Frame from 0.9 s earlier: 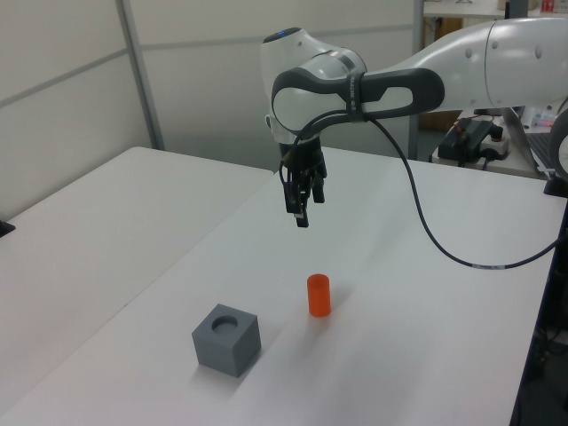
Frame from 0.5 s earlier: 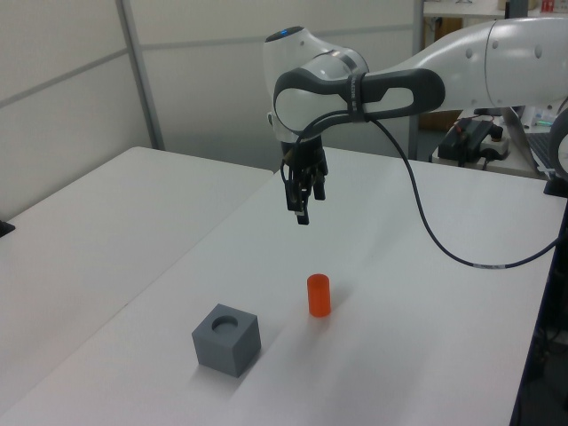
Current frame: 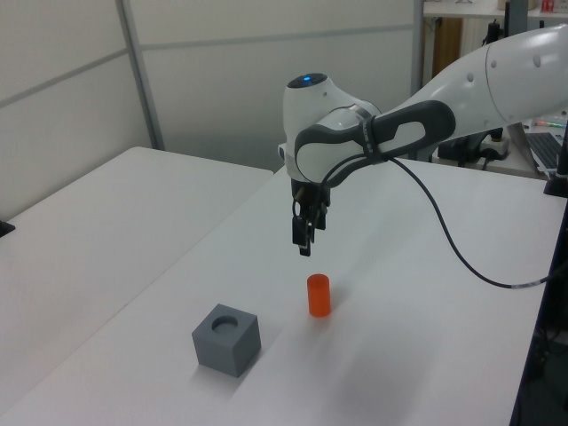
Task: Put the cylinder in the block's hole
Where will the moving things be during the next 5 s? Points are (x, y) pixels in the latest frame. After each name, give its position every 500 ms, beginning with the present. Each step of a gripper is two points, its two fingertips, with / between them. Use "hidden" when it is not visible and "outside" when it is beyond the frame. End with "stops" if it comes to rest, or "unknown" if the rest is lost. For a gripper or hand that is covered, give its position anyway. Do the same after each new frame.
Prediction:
orange cylinder: (319, 296) (319, 296) (319, 294) (312, 286) (281, 268) (242, 279) (221, 295) (217, 301) (221, 308) stops
gripper: (320, 229)/(305, 254) (324, 255)/(312, 282) (325, 271)/(318, 292) (323, 276)/(318, 292) (290, 251)/(280, 264) (249, 260)/(237, 273) (228, 278)/(215, 292) (225, 284)/(213, 299) (229, 292)/(217, 307) (233, 291)/(220, 309) (239, 252)/(217, 279)

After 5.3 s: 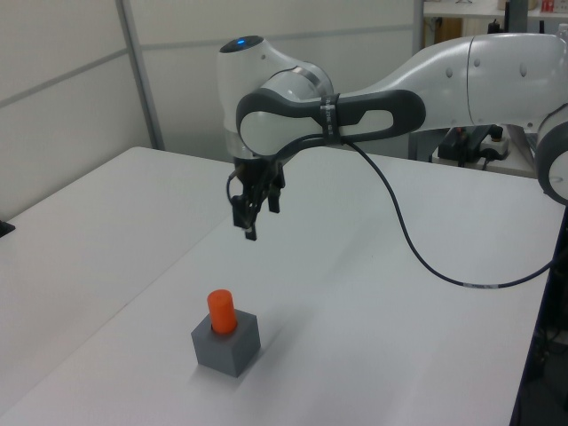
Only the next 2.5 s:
gripper: (273, 213)/(251, 239) (294, 209)/(277, 234) (299, 212)/(283, 237) stops

